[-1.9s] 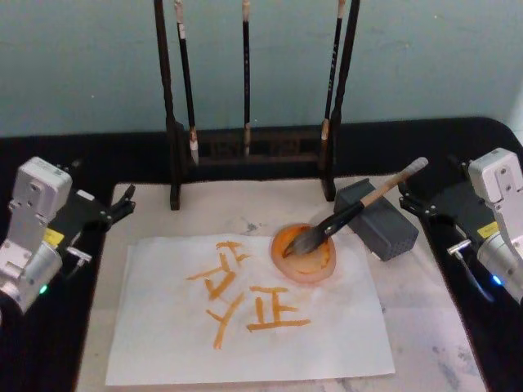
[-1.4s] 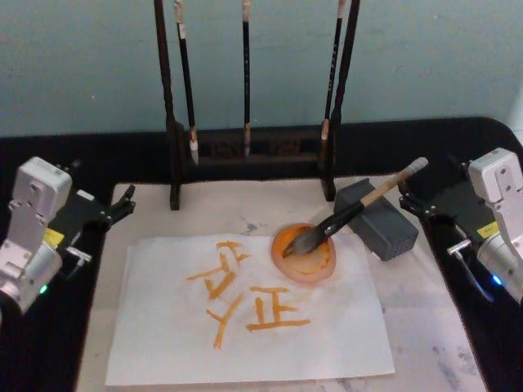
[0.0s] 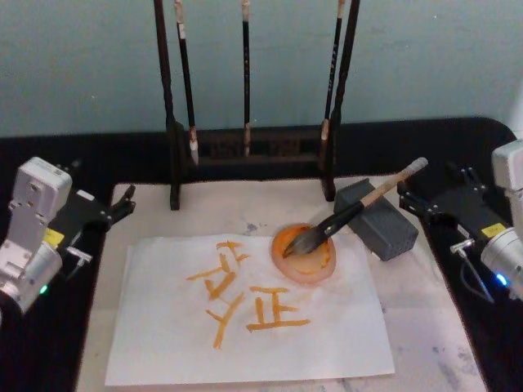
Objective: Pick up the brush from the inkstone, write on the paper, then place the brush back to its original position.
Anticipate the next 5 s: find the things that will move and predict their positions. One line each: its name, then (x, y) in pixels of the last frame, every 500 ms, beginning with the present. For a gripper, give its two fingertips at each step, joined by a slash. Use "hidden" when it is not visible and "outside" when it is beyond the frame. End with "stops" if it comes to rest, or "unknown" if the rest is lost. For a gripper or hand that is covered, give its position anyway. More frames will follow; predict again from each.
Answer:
large calligraphy brush with wooden handle: (354, 210) (354, 210) (354, 210) (354, 210) (354, 210) (354, 210) (354, 210) (354, 209) (354, 209) (352, 208) (347, 196)
robot's right gripper: (406, 201)/(453, 182) (406, 187)/(440, 197) (394, 180)/(421, 202) (388, 168)/(410, 194) (385, 170)/(407, 196) (384, 169)/(406, 194) (387, 172)/(403, 190) (393, 179)/(399, 186) (394, 180)/(398, 185) (392, 179)/(397, 184) (380, 160)/(384, 164)

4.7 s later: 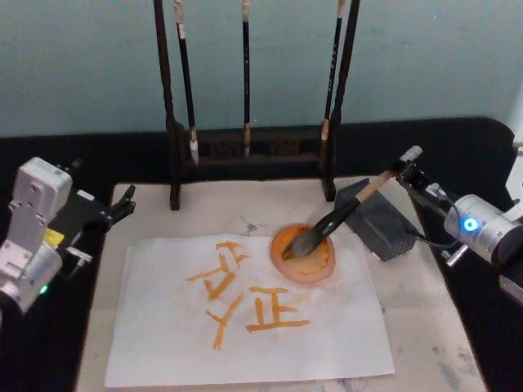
large calligraphy brush with wooden handle: (350, 205) (345, 190) (338, 178) (308, 180) (274, 189) (252, 208) (241, 219) (244, 221) (246, 220) (244, 216) (245, 213)
robot's right gripper: (387, 173)/(392, 178) (378, 151)/(382, 155) (362, 137)/(370, 137) (318, 144)/(327, 140) (275, 156)/(283, 150) (247, 169)/(255, 163) (238, 180)/(246, 174) (241, 182)/(249, 175) (245, 180)/(253, 174) (240, 171)/(248, 165) (244, 175)/(252, 170)

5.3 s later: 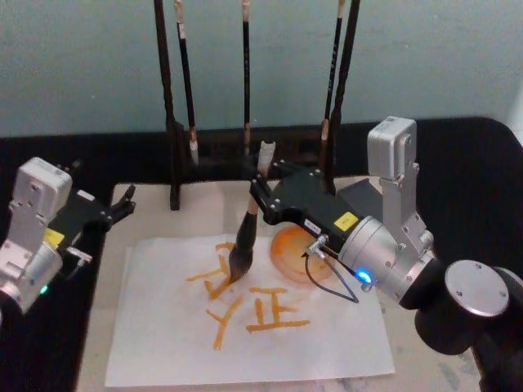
large calligraphy brush with wooden handle: (251, 213) (260, 210) (271, 206) (277, 199) (279, 189) (326, 167) (354, 177) (357, 184) (357, 191) (354, 200) (354, 203)
robot's right gripper: (252, 173)/(260, 168) (262, 172)/(270, 166) (272, 168)/(281, 163) (279, 165)/(288, 160) (284, 149)/(293, 144) (349, 125)/(356, 125) (387, 142)/(393, 145) (394, 148)/(399, 153) (394, 157)/(398, 162) (393, 165)/(397, 170) (394, 169)/(397, 174)

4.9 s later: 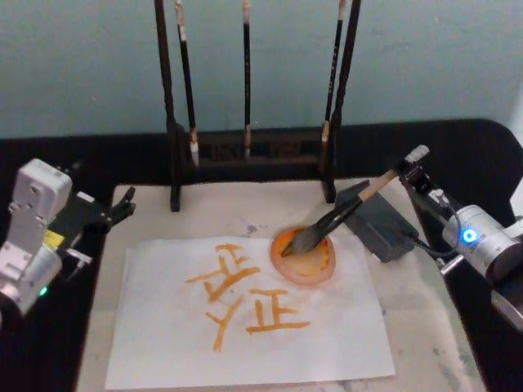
robot's right gripper: (393, 169)/(396, 174) (396, 170)/(399, 176) (394, 166)/(400, 176) (389, 159)/(403, 182) (388, 156)/(405, 185) (389, 167)/(407, 195) (400, 182)/(419, 211) (396, 188)/(420, 209) (358, 198)/(403, 191) (350, 219)/(399, 197) (353, 222)/(402, 199)

